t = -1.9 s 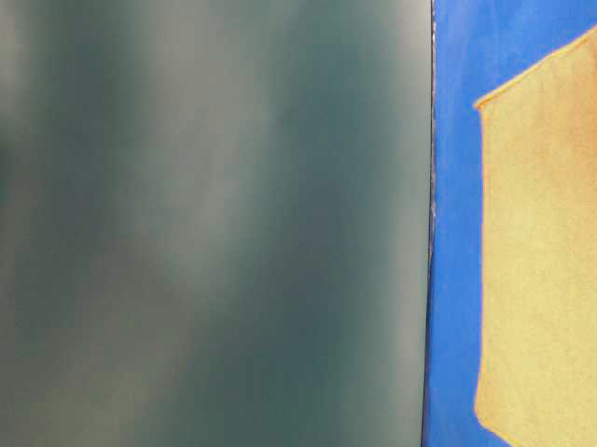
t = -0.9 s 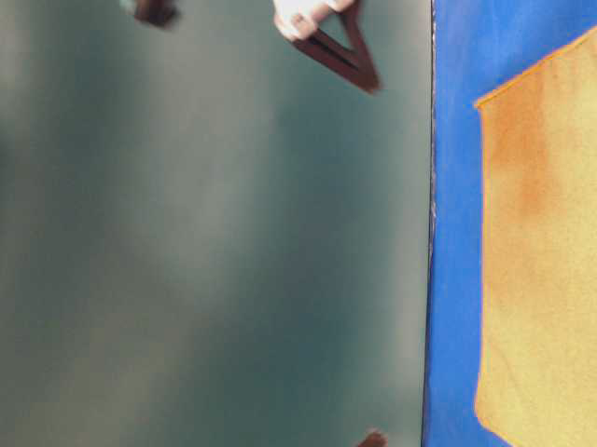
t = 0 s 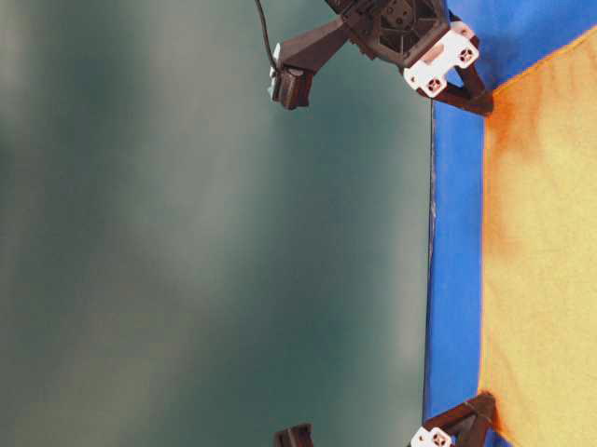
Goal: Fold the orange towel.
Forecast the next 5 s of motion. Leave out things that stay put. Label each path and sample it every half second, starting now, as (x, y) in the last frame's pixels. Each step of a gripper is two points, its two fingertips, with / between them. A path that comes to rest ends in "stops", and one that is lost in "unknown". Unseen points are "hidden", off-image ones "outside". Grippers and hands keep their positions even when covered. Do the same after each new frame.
orange towel: (546, 250) (546, 250) (534, 251) (534, 249) (561, 237) (568, 237) (574, 237) stops
robot's left gripper: (470, 411)/(487, 395) (478, 398)/(481, 396) (435, 399)/(437, 398) (468, 443)/(471, 443) outside outside outside outside outside outside outside
robot's right gripper: (482, 121)/(472, 107) (479, 120)/(472, 111) (433, 130)/(428, 120) (452, 107)/(445, 101) (516, 53)/(504, 58) (567, 34)/(551, 41) outside/(571, 35) (498, 66)/(472, 69) (516, 91)/(486, 80) (562, 76)/(528, 67) (560, 75)/(546, 74)

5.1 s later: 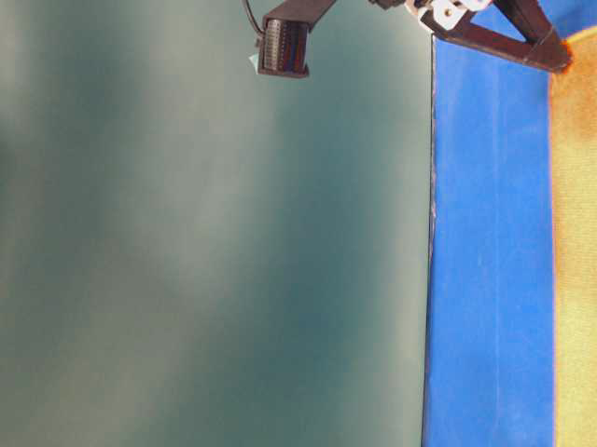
orange towel: (575, 237) (531, 235) (487, 233) (481, 205) (485, 170) (489, 136) (486, 62) (519, 65) (531, 118) (534, 142) (537, 156)
robot's left gripper: outside outside outside outside (383, 273)/(388, 280) (366, 124)/(373, 127) outside outside (591, 161)/outside (576, 160)/outside (515, 249)/(593, 291)
robot's right gripper: (560, 75)/(546, 74) (451, 76)/(443, 75) (337, 56)/(336, 59) (352, 134)/(347, 129) (309, 240)/(303, 231) (318, 226)/(312, 217) (323, 114)/(317, 107) (370, 136)/(362, 129) (400, 209)/(391, 202) (415, 213)/(395, 198) (414, 205)/(386, 183)

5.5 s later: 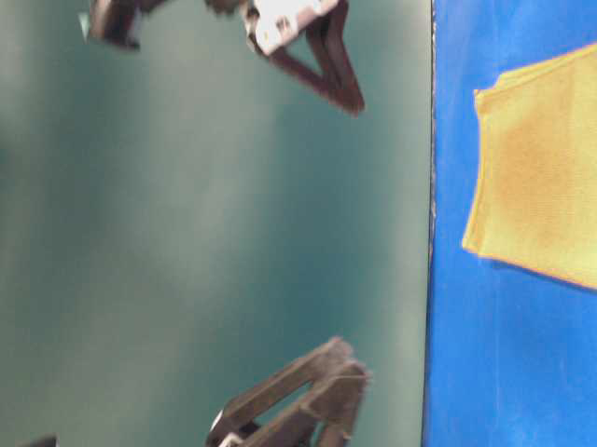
orange towel: (539, 170) (539, 170) (539, 170) (539, 170) (539, 170) (539, 170) (535, 172) (517, 175) (498, 177) (517, 175) (566, 171)
robot's left gripper: (338, 345)/(357, 378) (318, 404)/(330, 427) (324, 356)/(337, 363) (403, 273)/(423, 252) (464, 256)/(487, 233) (483, 242)/(487, 240) (452, 251)/(456, 248) (437, 256)/(440, 253) (383, 260)/(386, 258) (462, 299)/(467, 301) outside
robot's right gripper: (350, 115)/(331, 104) (352, 14)/(347, 28) (340, 59)/(338, 54) (434, 121)/(419, 94) (488, 113)/(468, 88) (503, 116)/(495, 107) (469, 118)/(462, 109) (449, 117)/(443, 107) (387, 114)/(383, 108) (459, 75)/(450, 76) (594, 59)/(577, 62)

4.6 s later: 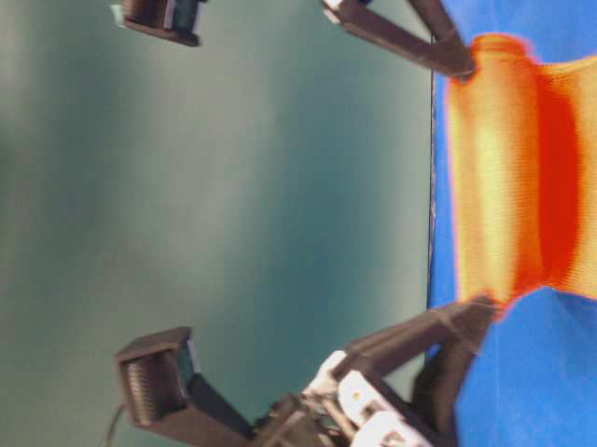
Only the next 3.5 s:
orange towel: (522, 175) (567, 171) stops
robot's left gripper: (486, 305)/(491, 307) outside outside (494, 355)/(549, 402) outside outside outside outside
robot's right gripper: (481, 69)/(472, 70) outside/(588, 60) outside (494, 51)/(470, 73) outside outside outside outside

